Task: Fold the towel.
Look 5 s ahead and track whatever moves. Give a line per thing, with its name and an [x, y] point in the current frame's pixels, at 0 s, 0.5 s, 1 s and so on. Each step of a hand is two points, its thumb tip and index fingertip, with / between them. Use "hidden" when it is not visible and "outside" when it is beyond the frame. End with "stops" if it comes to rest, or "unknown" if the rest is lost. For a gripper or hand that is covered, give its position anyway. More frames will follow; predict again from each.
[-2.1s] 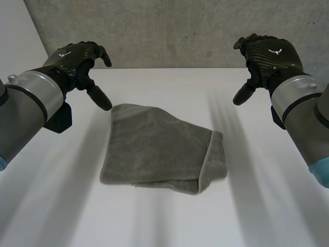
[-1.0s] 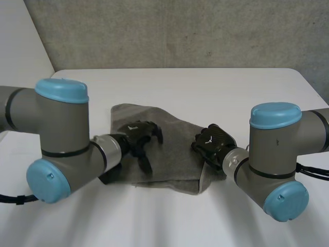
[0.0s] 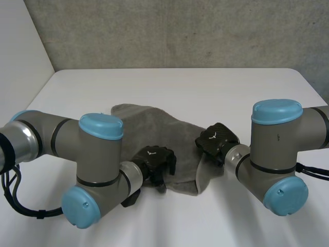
gray towel: [159, 150] [154, 149] [142, 144] [143, 146] [145, 147] [153, 144] [164, 137] [168, 90] [171, 43] [160, 105] [158, 122]
left hand: [162, 191]/[173, 173] [151, 164]/[157, 155] [109, 134]/[112, 125] [114, 161]/[117, 135] [133, 193]/[134, 169] [151, 177]/[149, 151] [175, 150]/[162, 129] outside outside [105, 82]/[111, 69] [108, 160]/[121, 133]
right hand: [216, 163]/[198, 144] [220, 166]/[195, 137] [213, 162]/[184, 124] [211, 157]/[192, 117] [207, 159]/[196, 127] [205, 156]/[195, 135] [208, 148]/[199, 133] outside outside [196, 89]/[171, 55] [206, 153]/[187, 115]

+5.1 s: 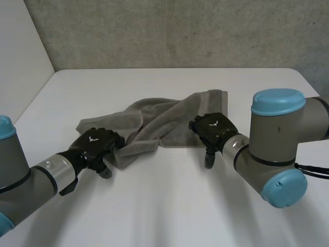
gray towel: [157, 125] [157, 125] [158, 125] [158, 125] [158, 125] [158, 125] [156, 127] [166, 135] [176, 140] [177, 139] [163, 141]
left hand: [109, 175]/[122, 146] [111, 176]/[124, 146] [112, 176]/[125, 146] [114, 176]/[127, 146] [114, 177]/[127, 147] [115, 178]/[127, 148] [114, 177]/[128, 144] [115, 155]/[130, 118] [122, 138]/[139, 108] [130, 129]/[142, 114] [108, 115]/[117, 103]
right hand: [208, 166]/[191, 127] [214, 161]/[200, 126] [220, 155]/[210, 125] [225, 150]/[218, 123] [225, 150]/[219, 121] [226, 146]/[217, 122] [229, 135]/[220, 118] [255, 150]/[242, 131] [269, 170]/[252, 147] [265, 176]/[248, 152] [267, 171]/[251, 149]

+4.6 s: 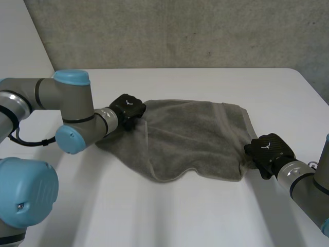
gray towel: [177, 138] [160, 142] [156, 151] [157, 151] [159, 151] [133, 111] [160, 132] [164, 145] [158, 151] [156, 154] [156, 154]
left hand: [131, 127]/[141, 115] [102, 112]/[111, 100] [97, 165]/[105, 144] [115, 161]/[131, 131] [104, 162]/[118, 146] [56, 84]/[69, 72] [76, 117]/[84, 98] [103, 143]/[114, 121] [127, 158]/[142, 136] [135, 166]/[150, 145] [134, 161]/[145, 147]
right hand: [265, 177]/[248, 152] [268, 169]/[252, 148] [261, 171]/[244, 147] [258, 178]/[240, 153] [258, 179]/[240, 154] [272, 113]/[259, 93] [267, 89]/[255, 73] [259, 115]/[247, 98] [251, 149]/[239, 131] [248, 164]/[236, 145] [247, 166]/[235, 146]

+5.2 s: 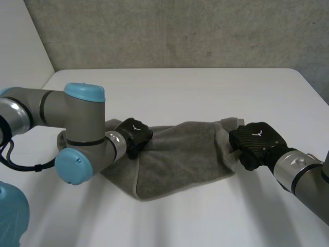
gray towel: [156, 154] [156, 154] [156, 153] [158, 130] [157, 86] [157, 83] [158, 123] [167, 131] [174, 140] [175, 135] [173, 136]
left hand: [134, 156]/[143, 147] [124, 165]/[136, 152] [113, 154]/[123, 142] [68, 98]/[74, 84] [30, 23]/[32, 11] [53, 38]/[57, 34] [81, 126]/[85, 118] [65, 126]/[68, 118] [78, 123]/[84, 115] [86, 114]/[93, 102] [85, 122]/[90, 100]
right hand: [246, 166]/[234, 146] [246, 168]/[234, 148] [249, 164]/[236, 144] [271, 99]/[260, 81] [299, 31]/[288, 12] outside [245, 140]/[231, 127] [293, 119]/[282, 104] [280, 122]/[272, 106] [270, 119]/[263, 103] [271, 137]/[261, 115]

